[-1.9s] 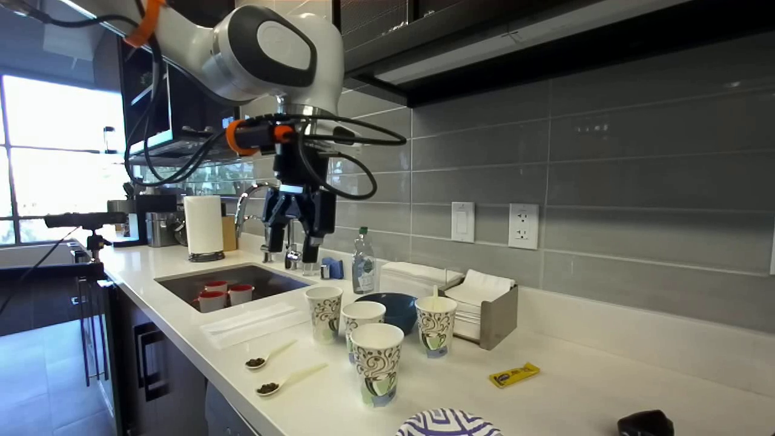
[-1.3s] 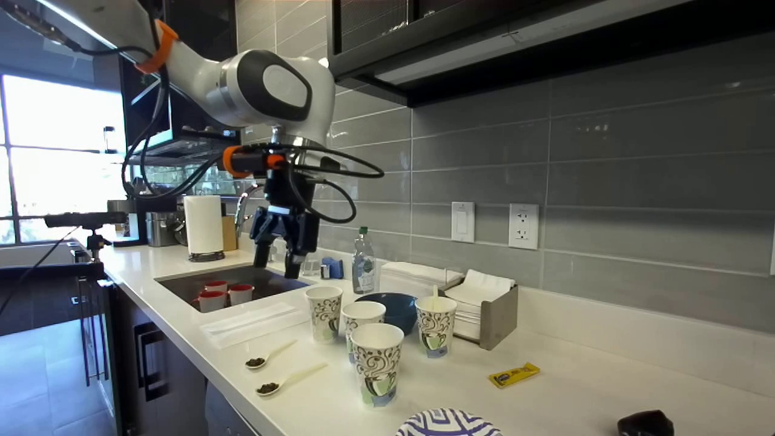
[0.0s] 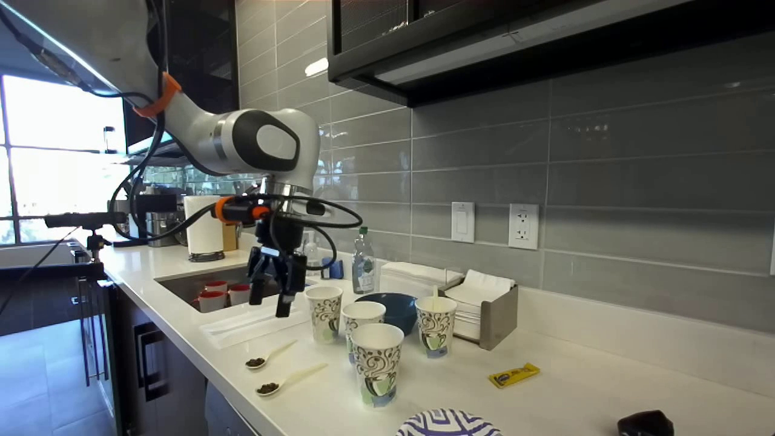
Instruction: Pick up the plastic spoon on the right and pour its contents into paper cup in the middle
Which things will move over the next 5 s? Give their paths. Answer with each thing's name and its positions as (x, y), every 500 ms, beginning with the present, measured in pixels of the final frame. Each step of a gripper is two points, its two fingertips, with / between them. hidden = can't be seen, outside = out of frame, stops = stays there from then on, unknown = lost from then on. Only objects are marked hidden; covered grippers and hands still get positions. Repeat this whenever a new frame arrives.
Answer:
white plastic spoon: (288, 380) (288, 380) (288, 380) (288, 380) (288, 380) (288, 380) (289, 380) (290, 379) (290, 359) (287, 327) (291, 309)
dark coffee beans: (268, 388) (268, 388) (268, 388) (268, 388) (268, 388) (268, 388) (268, 388) (269, 386) (268, 366) (265, 333) (269, 315)
gripper: (282, 316)/(257, 305) (284, 324)/(262, 313) (290, 329)/(269, 315) (296, 354)/(276, 338) (304, 369)/(282, 353) (305, 377)/(288, 364) (301, 377)/(295, 372) (301, 377)/(298, 374) (302, 357)/(299, 355) (297, 316)/(294, 314) (298, 311)/(294, 310)

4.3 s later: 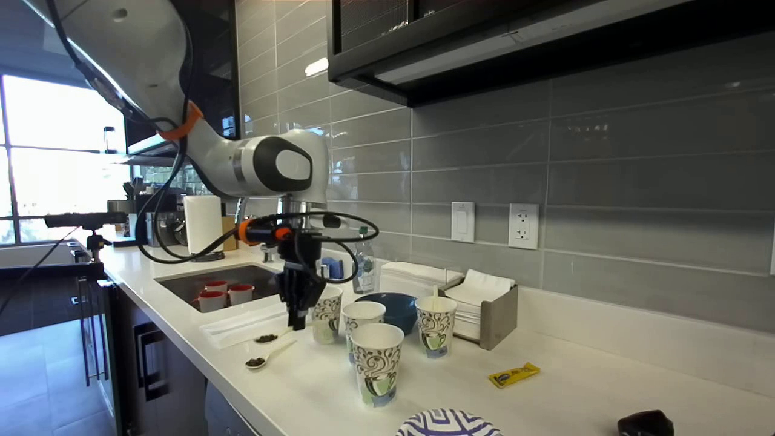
white plastic spoon: (287, 332) (286, 316) (303, 294) (332, 268) (351, 268) (368, 269) (371, 273) (369, 276) (366, 274) (370, 270) (372, 267)
dark coffee beans: (265, 338) (264, 322) (283, 302) (317, 277) (338, 277) (357, 280) (362, 287) (360, 292) (357, 292) (363, 289) (364, 288)
gripper: (299, 329)/(295, 327) (297, 312)/(293, 311) (313, 292)/(309, 292) (342, 264)/(338, 264) (362, 267)/(357, 266) (374, 264)/(369, 264) (378, 268)/(373, 268) (376, 273)/(371, 272) (371, 269)/(366, 269) (377, 264)/(373, 264) (378, 261)/(373, 261)

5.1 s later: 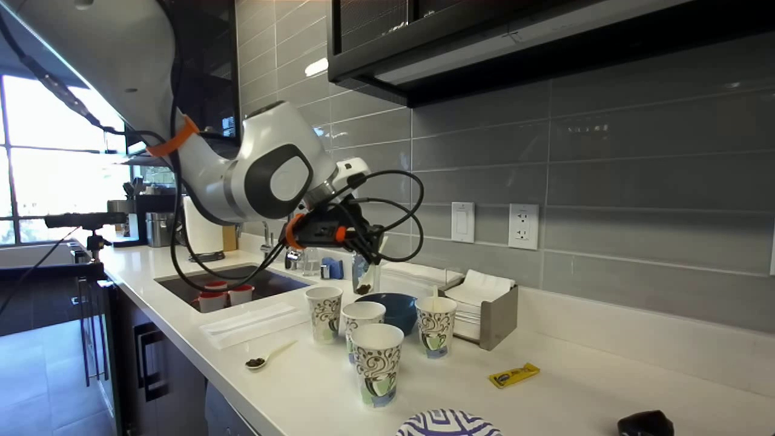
white plastic spoon: (372, 266) (367, 263) (368, 257) (369, 255) (368, 256) (365, 257) (340, 253) (300, 270) (284, 295) (282, 318) (280, 342)
gripper: (377, 261)/(372, 261) (372, 258)/(367, 257) (375, 252)/(371, 252) (373, 246)/(369, 245) (376, 248)/(372, 248) (374, 249)/(369, 248) (349, 243)/(345, 243) (307, 264)/(302, 264) (296, 294)/(292, 294) (297, 309)/(292, 308) (291, 334)/(286, 333)

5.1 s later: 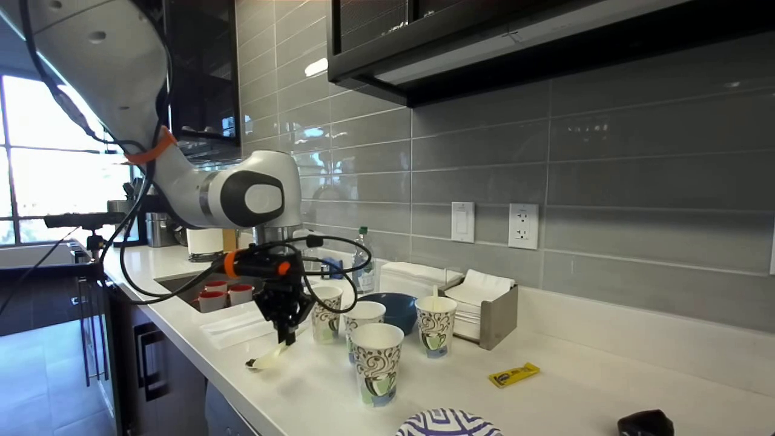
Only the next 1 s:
white plastic spoon: (280, 349) (280, 360) (280, 372)
gripper: (290, 342)/(285, 341) (288, 363)/(283, 361) (297, 363)/(274, 358)

